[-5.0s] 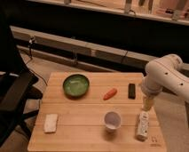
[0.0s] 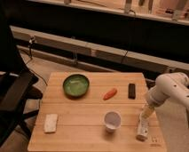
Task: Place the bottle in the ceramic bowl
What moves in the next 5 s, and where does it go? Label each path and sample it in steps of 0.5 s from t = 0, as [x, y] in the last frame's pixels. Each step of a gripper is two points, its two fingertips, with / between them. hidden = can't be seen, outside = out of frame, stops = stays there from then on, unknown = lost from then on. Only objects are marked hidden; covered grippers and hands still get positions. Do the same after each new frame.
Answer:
robot's right gripper: [143, 117]/[145, 98] [143, 117]/[145, 99] [142, 118]/[145, 100] [142, 119]/[144, 101] [142, 119]/[144, 101] [142, 120]/[144, 102] [142, 120]/[144, 102] [141, 121]/[143, 103] [140, 120]/[144, 103] [139, 119]/[146, 104] [139, 118]/[148, 105]

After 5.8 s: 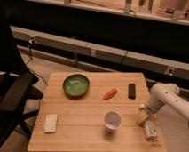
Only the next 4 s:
white labeled bottle: [149, 125] [149, 123] [149, 122] [150, 120] [150, 118] [150, 116] [151, 114] [151, 113] [152, 111]
robot's right gripper: [139, 122]/[149, 111] [140, 125]/[148, 112] [140, 125]/[147, 111] [139, 126]/[147, 112] [141, 123]/[145, 116] [141, 121]/[143, 117] [142, 115]/[142, 114] [141, 113]/[142, 112] [141, 107]/[142, 106]

